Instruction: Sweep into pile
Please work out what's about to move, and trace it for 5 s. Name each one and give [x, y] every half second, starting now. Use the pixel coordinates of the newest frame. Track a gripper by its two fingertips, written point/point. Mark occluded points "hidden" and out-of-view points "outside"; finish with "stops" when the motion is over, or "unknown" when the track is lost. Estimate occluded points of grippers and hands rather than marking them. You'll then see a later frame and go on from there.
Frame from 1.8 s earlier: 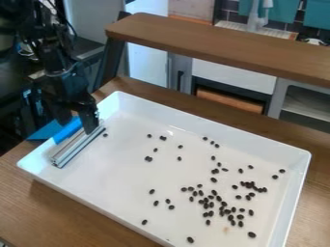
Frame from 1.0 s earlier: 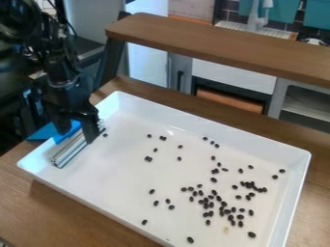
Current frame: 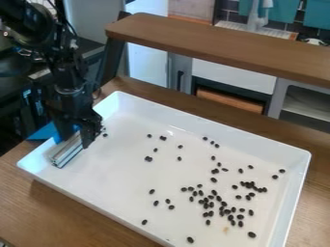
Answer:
silver metal bar: [78, 143] [88, 152] [99, 162] [115, 174] [137, 188] [160, 201] [184, 213] [197, 217] [166, 183] [136, 149] [121, 135]
black robot gripper: [65, 140]/[86, 148] [75, 148]/[91, 154] [87, 158]/[101, 163] [104, 169]/[118, 175] [128, 181]/[142, 188] [152, 194]/[166, 201] [175, 206]/[190, 213] [188, 209]/[203, 217] [156, 176]/[170, 183] [124, 143]/[137, 148] [109, 129]/[121, 134]

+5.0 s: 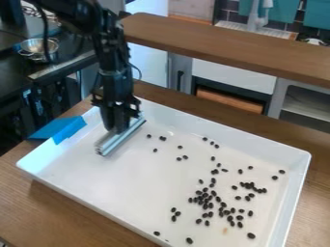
silver metal bar: [121, 135] [136, 141] [145, 145] [162, 151] [185, 161] [200, 176] [204, 184] [192, 183] [180, 181] [170, 182] [163, 192]
dark coffee beans: [217, 193] [217, 193] [217, 193] [218, 193] [220, 194] [223, 198] [227, 202] [234, 208] [240, 213] [245, 217] [245, 217]
black robot gripper: [109, 129]/[121, 134] [124, 136]/[136, 140] [135, 140]/[147, 144] [153, 146]/[165, 151] [176, 155]/[189, 160] [192, 168]/[205, 175] [196, 176]/[209, 184] [183, 176]/[196, 184] [170, 176]/[182, 184] [158, 178]/[170, 187] [150, 189]/[162, 197]

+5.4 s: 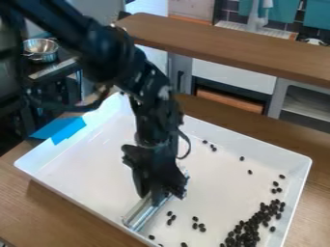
silver metal bar: [157, 200] [156, 201] [155, 201] [163, 210] [178, 215] [204, 217] [238, 225] [201, 213] [166, 171] [164, 152] [173, 153]
dark coffee beans: [245, 217] [245, 217] [245, 217] [245, 218] [247, 217] [254, 215] [261, 217] stops
black robot gripper: [143, 197]/[156, 205] [144, 196]/[157, 204] [143, 196]/[157, 204] [153, 205]/[167, 214] [170, 211]/[185, 220] [195, 216]/[212, 224] [226, 228]/[245, 237] [191, 207]/[207, 214] [155, 166]/[170, 171] [154, 148]/[168, 152] [164, 149]/[178, 153]

